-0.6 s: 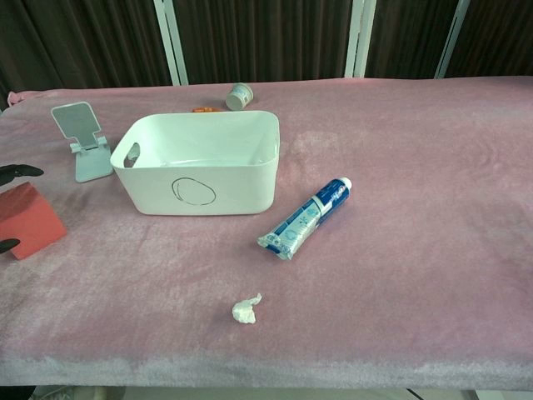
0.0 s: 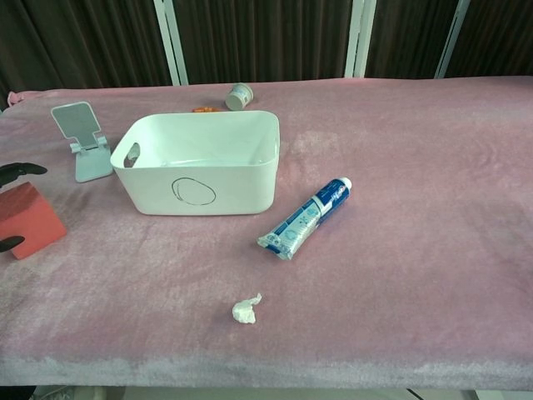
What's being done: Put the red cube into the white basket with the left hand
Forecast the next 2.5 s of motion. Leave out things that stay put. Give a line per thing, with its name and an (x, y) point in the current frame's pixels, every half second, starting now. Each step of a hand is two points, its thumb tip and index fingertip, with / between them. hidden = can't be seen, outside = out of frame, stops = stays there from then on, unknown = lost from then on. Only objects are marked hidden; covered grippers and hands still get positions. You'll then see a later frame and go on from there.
red cube: (24, 220) (29, 218) (63, 126) (167, 78) (171, 168) (178, 171)
left robot hand: (24, 238)/(47, 171) (30, 231)/(49, 188) (65, 139)/(76, 87) (177, 91)/(177, 25) (190, 112)/(189, 31) (0, 162)/(23, 100)

